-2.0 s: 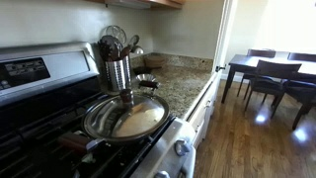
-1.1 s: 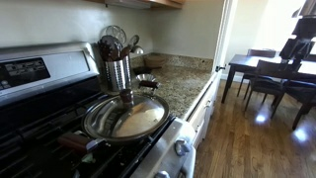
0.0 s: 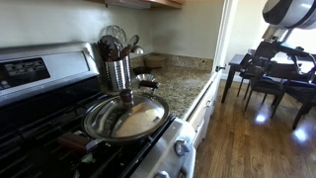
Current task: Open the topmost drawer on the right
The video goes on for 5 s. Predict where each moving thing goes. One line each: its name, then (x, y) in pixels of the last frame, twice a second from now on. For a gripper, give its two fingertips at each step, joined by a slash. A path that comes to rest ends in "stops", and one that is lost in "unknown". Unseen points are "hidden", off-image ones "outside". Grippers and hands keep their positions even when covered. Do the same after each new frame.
gripper: (257, 80)/(241, 77) (242, 89)/(227, 84) (235, 94)/(220, 88) (226, 98)/(212, 92) (218, 99)/(206, 93) (219, 100)/(206, 93) (217, 99)/(206, 93) (231, 103)/(217, 100) (236, 101)/(221, 98) (232, 106)/(218, 100) (228, 107)/(216, 100)

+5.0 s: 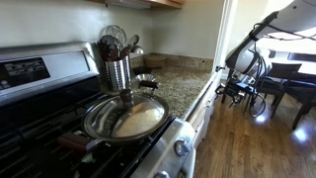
wooden spice drawer with white front: (202, 106) (202, 106) (202, 106) (202, 106) (202, 106) (202, 106) (202, 106) (202, 106) (203, 107) (207, 110) (212, 113)
gripper: (228, 107)/(216, 100) (229, 108)/(216, 101) (228, 110)/(215, 103) (224, 111)/(212, 104) (222, 111)/(210, 103) (219, 112)/(208, 104) (220, 112)/(209, 104) (221, 113)/(209, 105) (225, 114)/(213, 107) (237, 118)/(224, 110) (250, 122)/(236, 113)

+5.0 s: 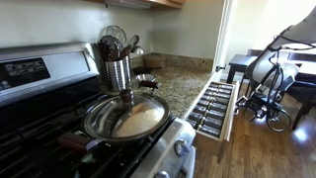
wooden spice drawer with white front: (212, 113) (217, 116) (218, 117) stops
gripper: (250, 122)/(236, 113) (261, 126)/(246, 116) (263, 127)/(248, 117) (263, 124)/(249, 114) (266, 119)/(251, 109) (260, 103)/(246, 93) (252, 106)/(237, 98) (259, 109)/(242, 103) (258, 110)/(241, 105) (258, 110)/(241, 105) (263, 112)/(246, 107)

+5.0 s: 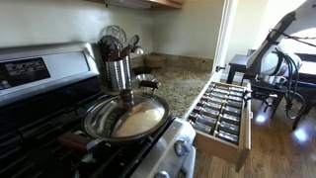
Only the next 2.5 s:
wooden spice drawer with white front: (221, 118) (227, 120) (238, 124) (245, 126) stops
gripper: (263, 112)/(246, 107) (274, 115)/(255, 110) (297, 122)/(276, 116) (301, 119)/(280, 112) (301, 108)/(281, 100) (302, 105)/(281, 97)

